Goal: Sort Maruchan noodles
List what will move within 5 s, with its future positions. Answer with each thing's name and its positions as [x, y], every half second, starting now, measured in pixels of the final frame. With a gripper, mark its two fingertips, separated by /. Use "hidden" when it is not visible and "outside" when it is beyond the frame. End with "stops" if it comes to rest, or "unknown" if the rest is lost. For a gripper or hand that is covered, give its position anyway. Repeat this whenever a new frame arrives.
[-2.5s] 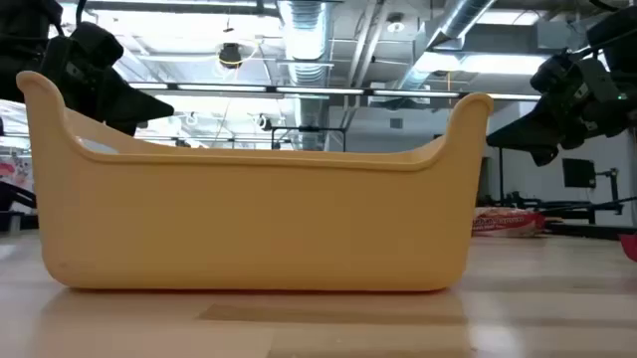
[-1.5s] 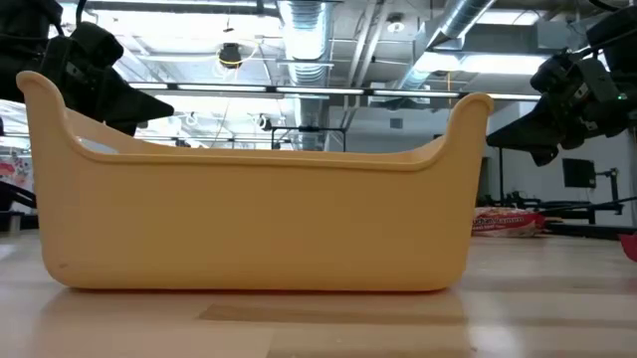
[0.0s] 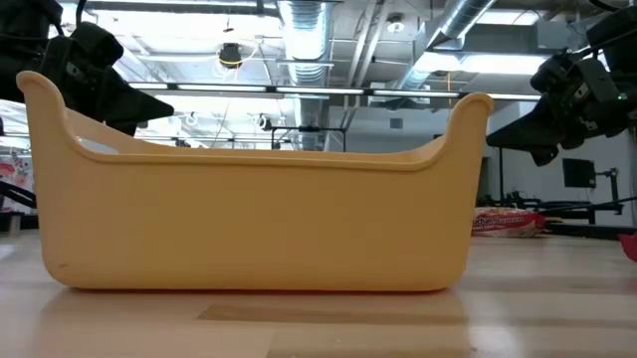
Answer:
robot's right gripper: [491, 142]/[490, 145] [491, 142]/[490, 145] [491, 142]/[490, 145] [491, 142]/[490, 145] [491, 142]/[490, 145] [491, 142]/[490, 145] [490, 140]/[489, 142] [462, 67]/[462, 75] [439, 125]/[453, 130] [490, 184]/[511, 183] [488, 216]/[510, 213]

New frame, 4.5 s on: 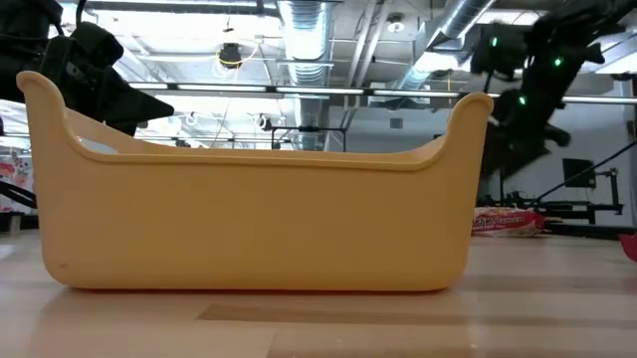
red Maruchan noodle packet: [504, 222] [501, 221] [489, 202] [453, 156] [366, 115] [330, 134] hidden hidden hidden hidden hidden
robot's left gripper: [170, 111]/[170, 111] [170, 111]/[170, 111] [170, 111]/[170, 111] [170, 111]/[170, 111] [170, 111]/[170, 111] [170, 111]/[170, 111] [170, 111]/[170, 111] [170, 111]/[170, 111] [174, 62]/[174, 62] outside outside
robot's right gripper: [490, 184]/[511, 183] [488, 216]/[510, 213] [502, 228]/[503, 227] [424, 130]/[425, 131] [358, 124]/[359, 124] [331, 137]/[337, 139] [340, 124]/[348, 128] [420, 112]/[425, 115] [427, 96]/[432, 102] [421, 103]/[426, 108] [421, 104]/[426, 109]

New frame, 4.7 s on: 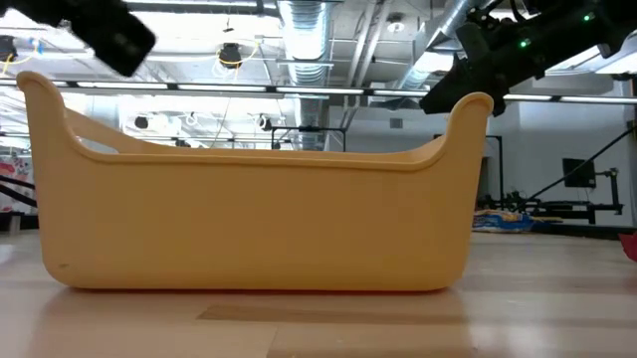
red Maruchan noodle packet: hidden hidden hidden [6, 218] [8, 216] [9, 215] [9, 222] [13, 218] [25, 191] [36, 221] [36, 221]
robot's left gripper: [118, 20]/outside outside outside outside [44, 97]/[43, 97] outside outside outside [90, 94]/[90, 94] [134, 94]/[134, 93] [126, 161]/[126, 154]

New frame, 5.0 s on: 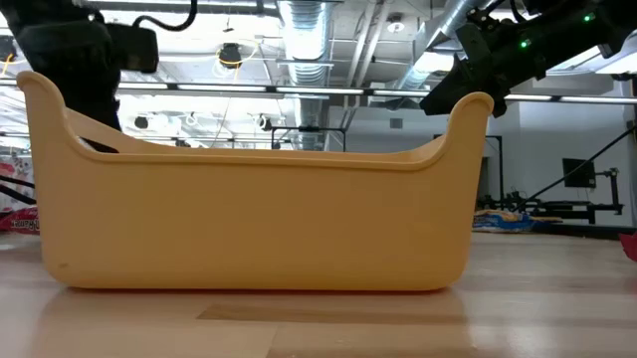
red Maruchan noodle packet: [36, 221] [44, 219] [53, 217] [62, 216] hidden hidden hidden hidden [171, 159] [248, 118] hidden
robot's left gripper: [126, 161]/[126, 154] [113, 213]/[112, 209] [101, 220]/[101, 220] [129, 144]/[129, 144] [154, 143]/[154, 143] [173, 171]/[168, 167] [156, 220]/[143, 228] [135, 208]/[135, 208] [176, 141]/[176, 141] [269, 105]/[269, 105] [297, 137]/[297, 137]

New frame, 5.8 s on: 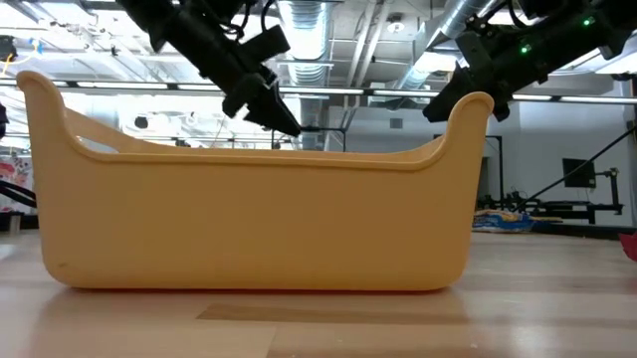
red Maruchan noodle packet: [632, 247] [632, 247] [632, 247] [632, 247] [632, 247] [632, 247] [632, 247] [632, 247] [632, 246] [632, 243] [622, 229]
robot's left gripper: [294, 129]/[294, 133] [258, 76]/[258, 71] [223, 80]/[221, 71] [220, 75]/[218, 66] [220, 76]/[218, 67] [220, 75]/[217, 69] [218, 85]/[215, 80] stops
robot's right gripper: [424, 113]/[430, 118] [426, 116]/[432, 121] [425, 115]/[431, 120] [431, 77]/[429, 92] outside outside outside outside outside outside outside

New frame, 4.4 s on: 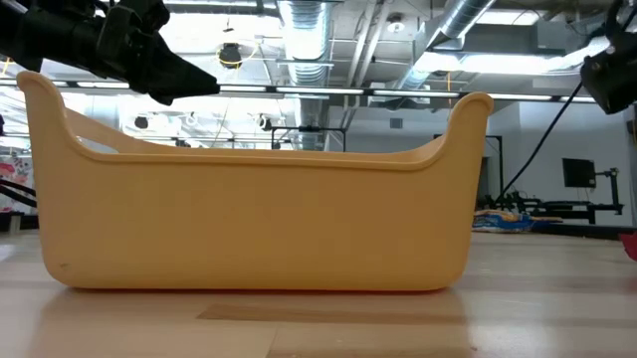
red Maruchan noodle packet: [633, 246] [629, 235] [595, 209] [538, 147] [440, 68] [383, 119] [368, 184] hidden hidden hidden hidden
robot's left gripper: [217, 88]/[214, 82] [217, 88]/[214, 83] [217, 88]/[214, 83] [216, 91]/[213, 86] [216, 93]/[215, 90] [217, 91]/[215, 88] [217, 90]/[216, 87] [220, 85]/[221, 80] [239, 143]/[247, 140] [248, 200]/[258, 199] [245, 214]/[251, 214]
robot's right gripper: outside outside outside [549, 115]/[549, 115] [443, 30]/[443, 30] [384, 114]/[384, 115] [357, 91]/[361, 98] [395, 97]/[404, 104] [387, 93]/[399, 101] stops

